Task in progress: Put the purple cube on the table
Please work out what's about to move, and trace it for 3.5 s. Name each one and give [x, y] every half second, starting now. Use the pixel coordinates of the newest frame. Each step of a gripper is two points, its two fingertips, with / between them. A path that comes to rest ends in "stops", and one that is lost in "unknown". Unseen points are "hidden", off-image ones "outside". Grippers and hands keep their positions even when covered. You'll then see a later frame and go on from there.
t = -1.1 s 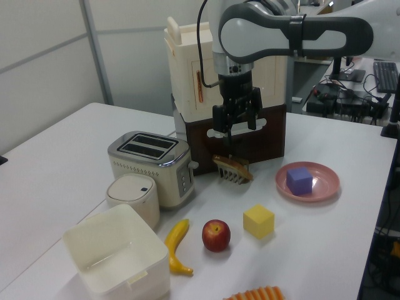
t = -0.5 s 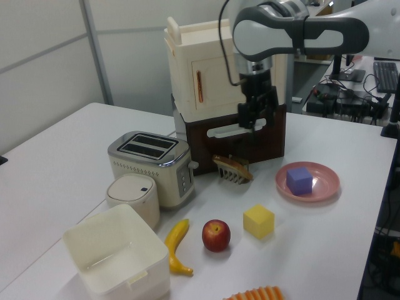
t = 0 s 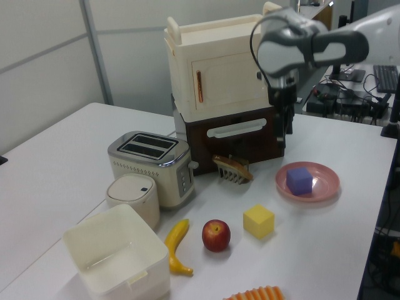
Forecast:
purple cube: [299, 181] [299, 181] [299, 181] [298, 177] [288, 175] [266, 201] [267, 216] [269, 217]
yellow cube: [259, 221] [259, 221] [259, 221] [259, 221] [256, 222] [248, 226] [244, 227] [244, 227]
gripper: [289, 135]/[283, 148] [290, 153]/[295, 167] [298, 166]/[308, 182] [302, 172]/[309, 182] [293, 164]/[299, 174] [274, 199]/[277, 211] [263, 197]/[263, 219] [265, 154]/[256, 174]

